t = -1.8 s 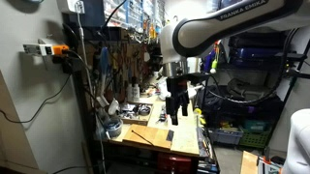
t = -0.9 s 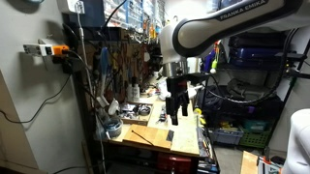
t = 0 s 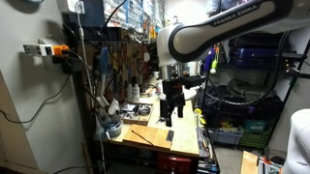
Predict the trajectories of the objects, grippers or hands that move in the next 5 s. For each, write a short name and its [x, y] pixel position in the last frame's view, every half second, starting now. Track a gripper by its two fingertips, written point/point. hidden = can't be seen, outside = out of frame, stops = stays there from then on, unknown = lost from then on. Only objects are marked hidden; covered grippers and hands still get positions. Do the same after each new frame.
gripper: [180, 117]/[170, 126] [163, 116]/[150, 123] [153, 115]/[141, 123] [152, 116]/[139, 124] [149, 118]/[136, 125] [143, 121]/[130, 128] [139, 125]/[127, 131] [136, 127]/[126, 132] [134, 129]/[128, 133] [132, 131]/[131, 132] [132, 123]/[131, 124]

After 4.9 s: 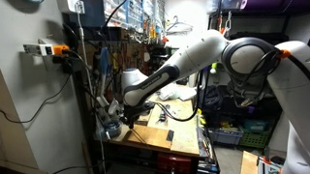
black cable tie: [141, 139] [144, 127] [145, 116] [143, 110] [141, 108] [143, 106] [143, 107] [141, 109] stops
gripper: [132, 127]/[131, 128] [136, 113]/[134, 114] [145, 105]/[143, 105] [149, 102]/[148, 101] [148, 99]/[147, 98] [151, 97]/[149, 97] [153, 99]/[152, 99] [152, 102]/[151, 102] [152, 102]/[149, 102] [150, 98]/[142, 96] [152, 94]/[141, 93]

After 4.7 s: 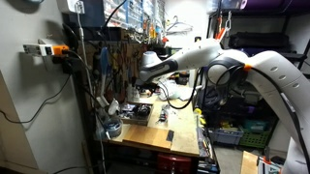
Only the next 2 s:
gripper: [151, 96]/[140, 94] [155, 95]/[144, 95] [166, 92]/[156, 94] [176, 85]/[166, 88] [181, 87]/[171, 90]

